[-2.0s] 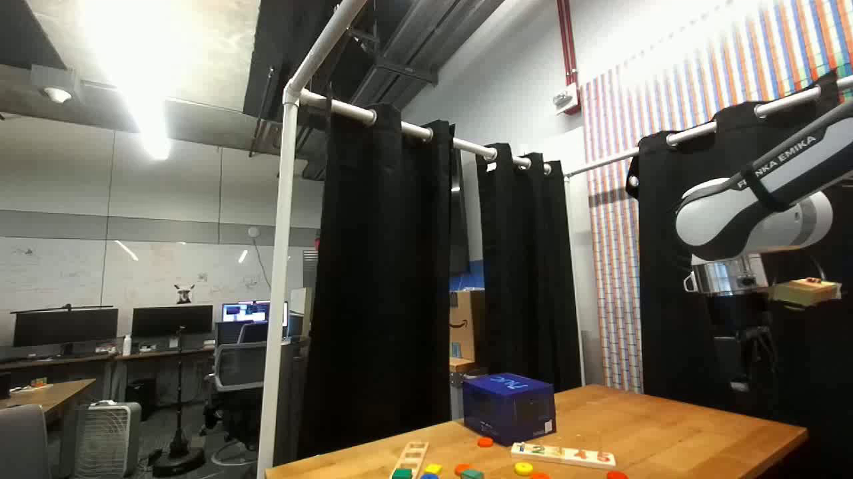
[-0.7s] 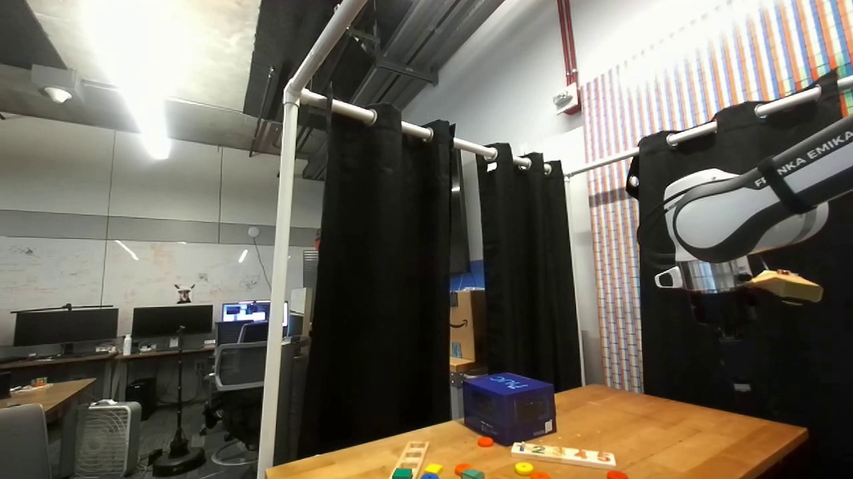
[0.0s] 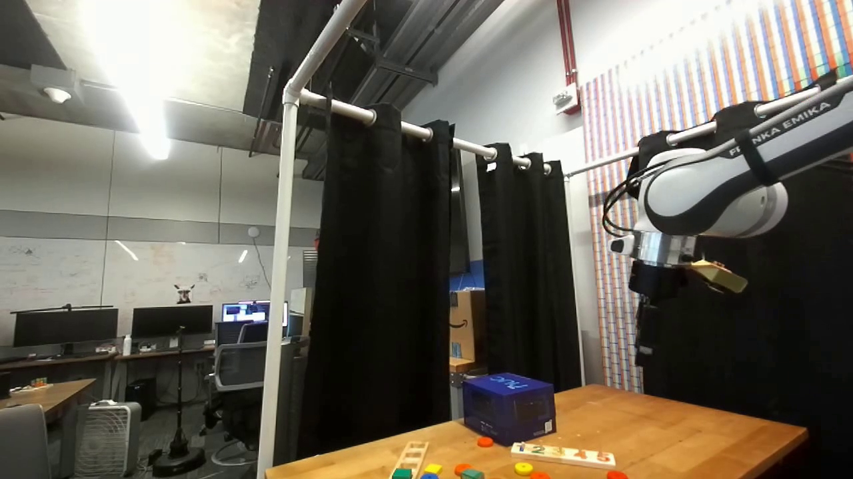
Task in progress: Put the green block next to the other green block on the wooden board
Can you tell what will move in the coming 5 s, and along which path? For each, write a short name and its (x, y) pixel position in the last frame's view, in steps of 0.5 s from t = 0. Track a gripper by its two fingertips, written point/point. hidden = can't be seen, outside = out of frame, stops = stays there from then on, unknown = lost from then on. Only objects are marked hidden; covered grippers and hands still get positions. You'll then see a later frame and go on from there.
green block: (472, 478) (472, 478) (472, 478) (472, 478) (472, 478) (472, 478) (472, 478) (472, 478) (471, 478) (464, 472) (445, 454)
gripper: (641, 348)/(643, 365) (577, 343)/(571, 352) (538, 378)/(529, 387) (527, 409)/(515, 420) (509, 425)/(495, 435) (494, 437)/(479, 444) (485, 461)/(469, 469) outside outside outside (444, 457)/(439, 461)

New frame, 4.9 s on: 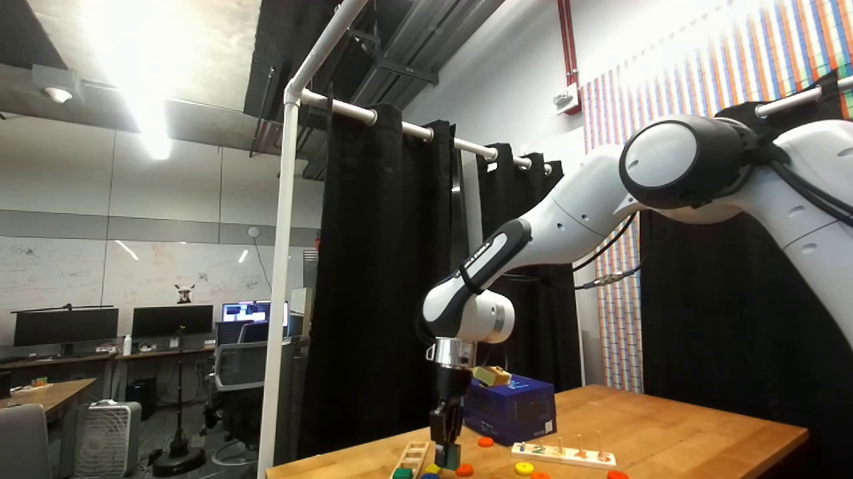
green block: (448, 456) (428, 439) (424, 434) (416, 443) (408, 450) (408, 457) stops
gripper: (447, 460)/(442, 464) (427, 442)/(422, 446) (423, 435)/(419, 441) (414, 445)/(411, 451) (407, 451)/(404, 458) (407, 456)/(404, 463) (409, 457)/(404, 466) (412, 451)/(402, 468) (403, 437)/(393, 455) (400, 387)/(389, 401) (467, 335)/(452, 347)

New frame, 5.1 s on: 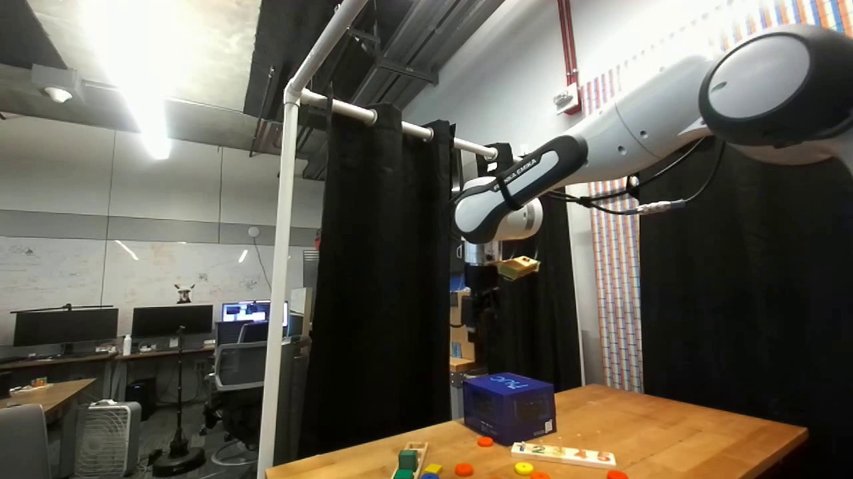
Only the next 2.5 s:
gripper: (489, 330)/(473, 342) (580, 343)/(562, 354) (648, 373)/(627, 384) (669, 363)/(648, 372) (677, 361)/(653, 369) (677, 362)/(654, 370)

